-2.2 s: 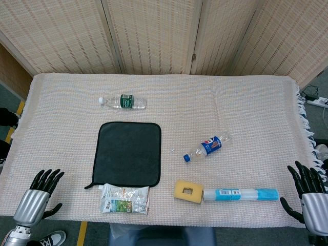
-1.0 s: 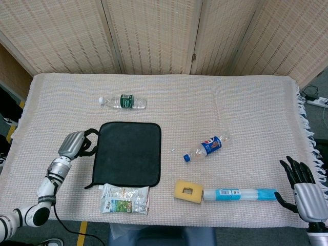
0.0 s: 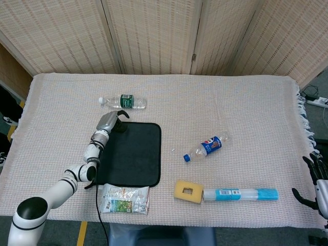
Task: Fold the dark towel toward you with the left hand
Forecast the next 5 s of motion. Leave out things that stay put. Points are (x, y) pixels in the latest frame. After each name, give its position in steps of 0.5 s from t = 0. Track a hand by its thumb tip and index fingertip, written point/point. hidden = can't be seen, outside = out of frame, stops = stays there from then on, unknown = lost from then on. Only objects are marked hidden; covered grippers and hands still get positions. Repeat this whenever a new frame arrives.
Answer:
dark towel with yellow underside: (128, 154) (128, 154) (128, 154) (128, 155) (128, 156) (128, 157) (128, 161) (127, 167) stops
left robot hand: (123, 128)/(129, 118) (126, 130)/(131, 122) (126, 130)/(131, 120) (127, 130)/(130, 127) (128, 131)/(131, 128) (130, 134)/(132, 131) (130, 150)/(132, 147) (126, 167)/(128, 164) (124, 173)/(127, 169) (123, 176)/(126, 173) (123, 178)/(127, 172)
right robot hand: (293, 189)/(303, 157) (292, 191)/(301, 159) (293, 192)/(301, 159) (294, 192)/(302, 160) (293, 193)/(301, 161) (291, 195)/(299, 162) (286, 199)/(292, 166) (282, 202)/(287, 169) (281, 203)/(284, 169) stops

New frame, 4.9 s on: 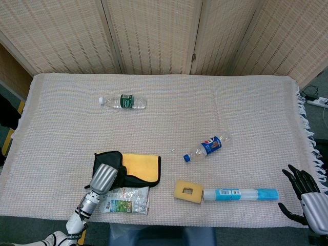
left robot hand: (124, 177)/(126, 174) (122, 179)/(130, 166) (112, 159)/(120, 151) (108, 154)/(115, 145) (108, 154)/(115, 146) (109, 154)/(113, 151) (106, 155)/(110, 152) (107, 155)/(114, 147) (110, 155)/(116, 149) (110, 155)/(113, 153) (103, 161)/(106, 158)

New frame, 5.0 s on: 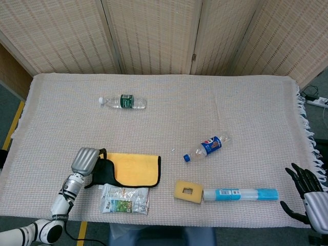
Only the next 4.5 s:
silver and green foil packet: (125, 199) (125, 199) (125, 199) (125, 199) (125, 199) (125, 200) (125, 202) (126, 205) stops
left robot hand: (102, 161)/(105, 158) (94, 173)/(101, 149) (94, 179)/(100, 161) (101, 199)/(108, 184) (109, 203)/(118, 184) (112, 206)/(122, 187) (112, 209)/(121, 191) (111, 214)/(122, 195) (111, 216)/(122, 197) (108, 208)/(117, 186)

